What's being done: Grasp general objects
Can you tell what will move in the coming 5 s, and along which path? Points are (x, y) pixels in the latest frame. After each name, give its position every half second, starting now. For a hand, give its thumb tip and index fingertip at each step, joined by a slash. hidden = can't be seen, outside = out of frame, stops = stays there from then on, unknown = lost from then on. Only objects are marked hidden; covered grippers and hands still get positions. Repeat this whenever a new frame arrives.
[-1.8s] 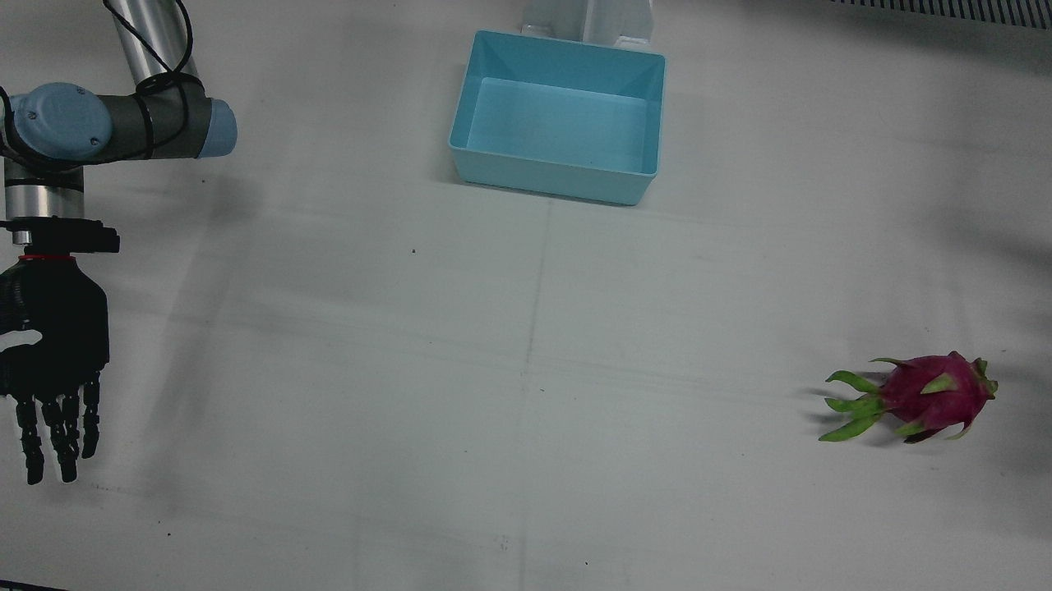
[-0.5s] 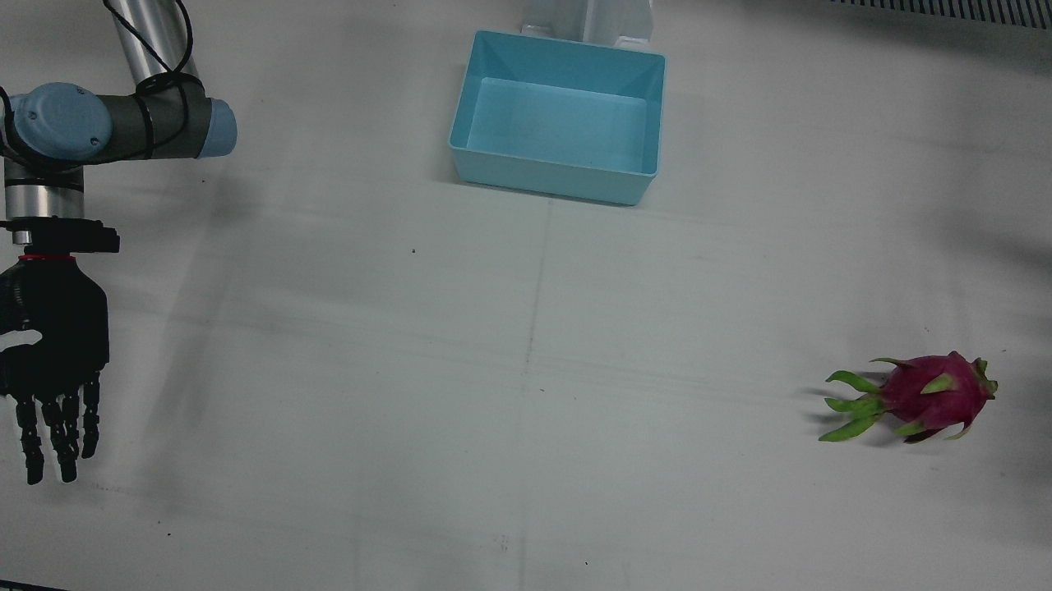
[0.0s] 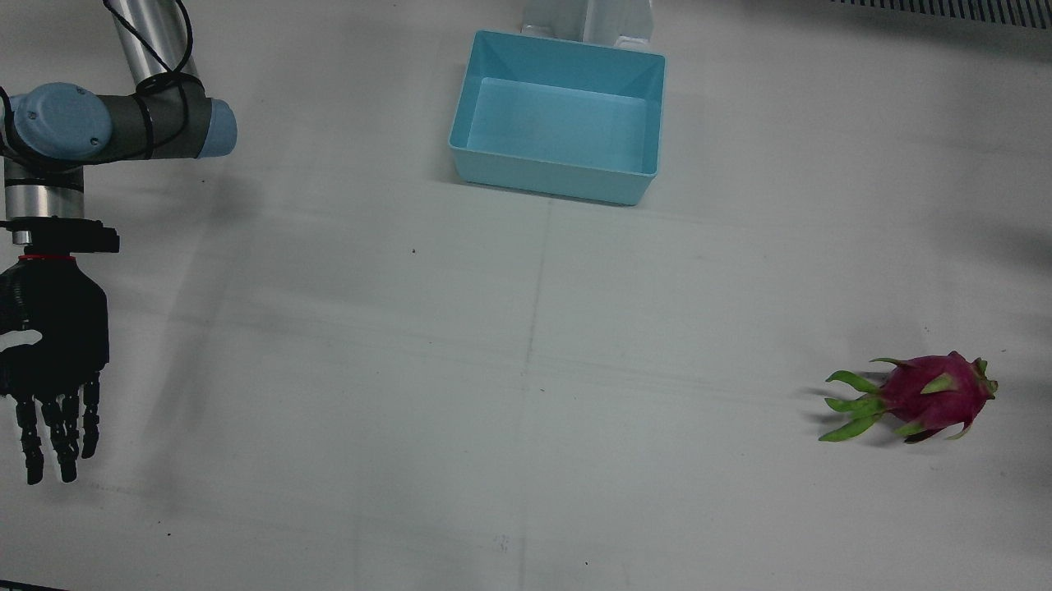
right hand: outside outside outside (991, 315)/(942, 402) (996, 318)/(942, 403) (1003, 324)/(944, 405) (1011, 329)/(945, 406) (999, 325)/(939, 404) (977, 315)/(929, 401) (973, 317)/(924, 401) (950, 318)/(900, 399)

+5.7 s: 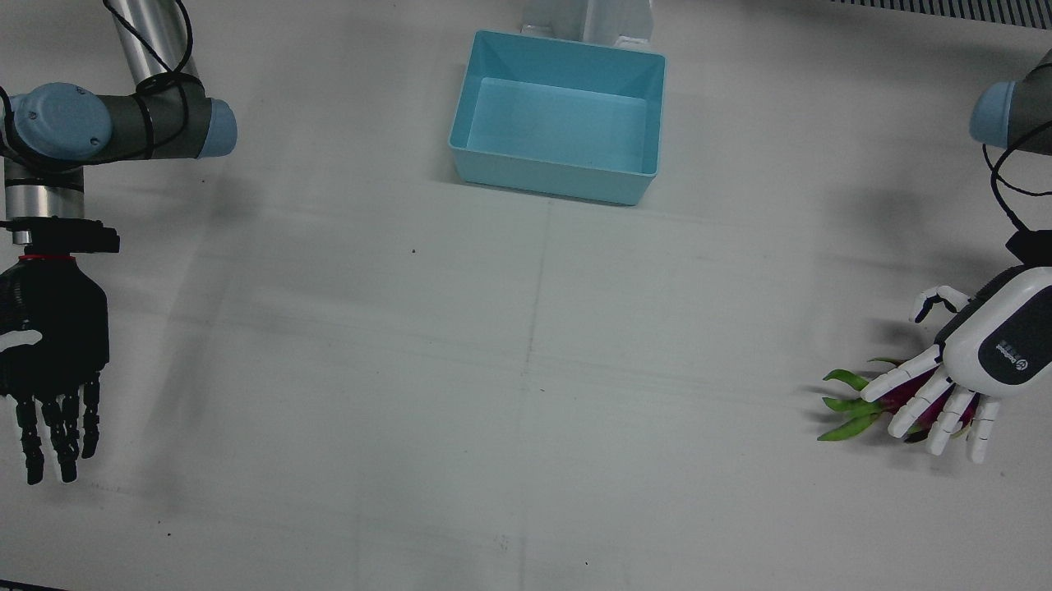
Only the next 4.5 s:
pink dragon fruit: (919, 397) (917, 397) (916, 397) (916, 397) (916, 397) (919, 396) (929, 392) (942, 386) (969, 367) (997, 349)
right hand: (916, 320)/(865, 396) (914, 329)/(869, 408) (911, 339)/(872, 421) (907, 349)/(867, 433) (908, 353)/(867, 436) (915, 355)/(869, 433) (925, 355)/(873, 422) (938, 351)/(881, 410) (961, 332)/(906, 391) (984, 313)/(931, 372)

